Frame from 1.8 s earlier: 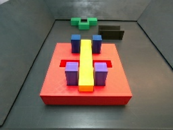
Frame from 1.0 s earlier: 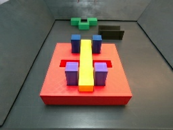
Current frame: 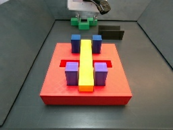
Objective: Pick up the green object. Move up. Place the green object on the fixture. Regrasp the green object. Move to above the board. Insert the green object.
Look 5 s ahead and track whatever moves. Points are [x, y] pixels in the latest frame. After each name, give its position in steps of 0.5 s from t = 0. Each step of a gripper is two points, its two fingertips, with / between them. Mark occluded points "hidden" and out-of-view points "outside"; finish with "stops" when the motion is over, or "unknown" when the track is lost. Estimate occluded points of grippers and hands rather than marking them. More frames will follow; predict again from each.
green bridge-shaped block: [84, 23] [84, 23] [84, 23] [84, 23] [84, 23] [85, 23] [85, 21] [85, 18] [86, 13] [86, 7] [86, 4]
gripper: [93, 22]/[79, 21] [91, 24]/[78, 22] [91, 27]/[77, 25] [91, 27]/[77, 26] [87, 27]/[81, 26] [88, 27]/[82, 26] [87, 27]/[81, 27] [88, 24]/[82, 24] [88, 17]/[82, 17] [89, 9]/[82, 9] [93, 2]/[86, 2]

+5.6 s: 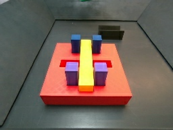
green bridge-shaped block: [85, 0] hidden hidden [106, 1] [108, 4] [111, 12] [112, 19] [112, 23] [112, 26] stops
gripper: outside outside outside outside outside [116, 8]/[107, 8] [118, 19]/[110, 19] [119, 23]/[111, 23] [118, 26]/[110, 27] [122, 25]/[105, 26] [124, 16]/[106, 17]

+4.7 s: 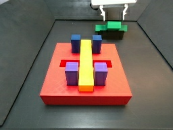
gripper: [122, 20]/[105, 21] [125, 14]/[107, 13] [127, 17]/[109, 15] [128, 21]/[109, 18] [127, 24]/[107, 21] [127, 22]/[107, 19] [125, 22]/[105, 21] [124, 28]/[103, 29] [125, 29]/[104, 29] [130, 20]/[109, 20] [132, 18]/[112, 18]

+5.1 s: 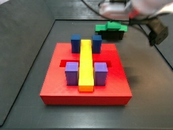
gripper: [131, 20]/[111, 20] [128, 19]/[110, 19] [124, 16]/[107, 17] [126, 16]/[108, 17] [125, 18]/[107, 19] [124, 22]/[106, 23] [123, 26]/[105, 28] [123, 26]/[106, 28] [118, 27]/[111, 28] stops

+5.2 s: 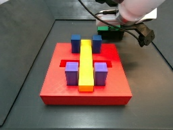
green bridge-shaped block: [114, 26] hidden hidden hidden hidden [108, 1] [105, 1] [101, 3] [97, 23] [94, 36] [90, 38]
gripper: [119, 26]/[112, 27] [125, 7]/[116, 7] outside outside outside outside outside outside [106, 12]/[90, 13] [101, 25]/[86, 26] [96, 26]/[81, 27]

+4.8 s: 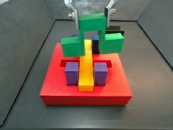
green bridge-shaped block: [92, 37] [87, 40] [84, 45] [86, 44] [88, 43] [88, 43] [88, 43] [89, 44] [88, 46] [88, 47] [88, 49]
gripper: [99, 25]/[84, 27] [93, 29]/[78, 31] [90, 34]/[76, 36] [91, 34]/[77, 36] [95, 34]/[81, 36] [95, 36]/[80, 37] [96, 34]/[82, 36] [96, 34]/[82, 35] [96, 38]/[82, 38] [96, 40]/[82, 41] [96, 41]/[82, 41]

